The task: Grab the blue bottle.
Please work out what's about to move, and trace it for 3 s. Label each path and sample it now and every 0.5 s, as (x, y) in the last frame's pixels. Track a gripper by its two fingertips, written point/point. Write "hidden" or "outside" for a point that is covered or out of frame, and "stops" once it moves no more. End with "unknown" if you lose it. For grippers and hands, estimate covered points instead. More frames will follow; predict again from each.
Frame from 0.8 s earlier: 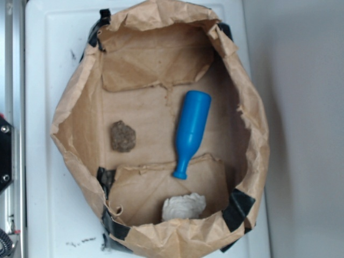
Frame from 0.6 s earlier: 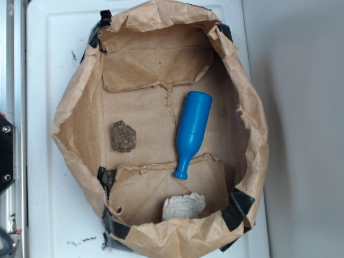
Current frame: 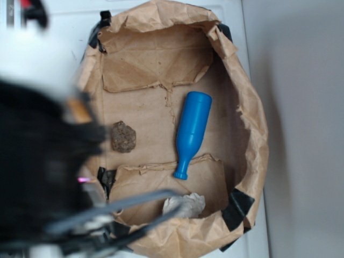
blue plastic bottle: (192, 132) (192, 132) (192, 132) (192, 132) (186, 134) (179, 136) (175, 138)
crumpled white paper: (184, 209) hidden (184, 209) (184, 209) (175, 212) (164, 215) (157, 217)
black robot gripper: (59, 156)/(99, 164) (135, 154)/(194, 162) (156, 149)/(212, 157) (167, 149)/(214, 158) (166, 158)/(208, 167) (161, 167)/(199, 178) (159, 172)/(193, 184)

